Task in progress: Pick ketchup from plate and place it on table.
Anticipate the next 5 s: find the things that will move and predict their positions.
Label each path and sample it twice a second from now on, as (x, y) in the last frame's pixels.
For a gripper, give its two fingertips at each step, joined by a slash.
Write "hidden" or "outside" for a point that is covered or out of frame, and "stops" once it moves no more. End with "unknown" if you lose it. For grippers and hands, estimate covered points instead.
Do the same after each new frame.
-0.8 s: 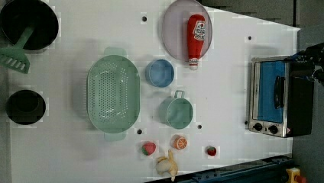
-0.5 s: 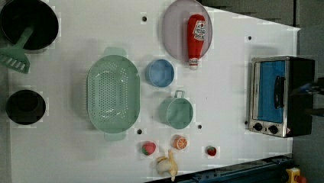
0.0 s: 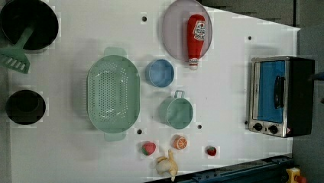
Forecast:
red ketchup bottle: (196, 39) (196, 39) (196, 39) (196, 39) (196, 39) (196, 39) (196, 38) (200, 39) (216, 37) (269, 29) (281, 57)
black robot gripper: (309, 78)/(315, 99) (260, 65)/(274, 84) (230, 60)/(247, 71) (211, 54)/(227, 60) (198, 47)/(212, 51) (188, 42)/(202, 46) (186, 42)/(198, 45) (191, 44)/(201, 46) (207, 41)/(216, 43) (257, 33)/(267, 38) (270, 58)/(279, 64)

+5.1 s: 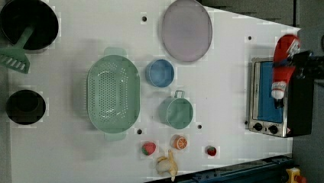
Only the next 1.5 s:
red ketchup bottle: (285, 64) (260, 80) (233, 95) (215, 98)
black robot gripper: (273, 64)/(282, 70) (249, 80)/(258, 85) (223, 96)/(232, 100) (215, 96)/(228, 105)

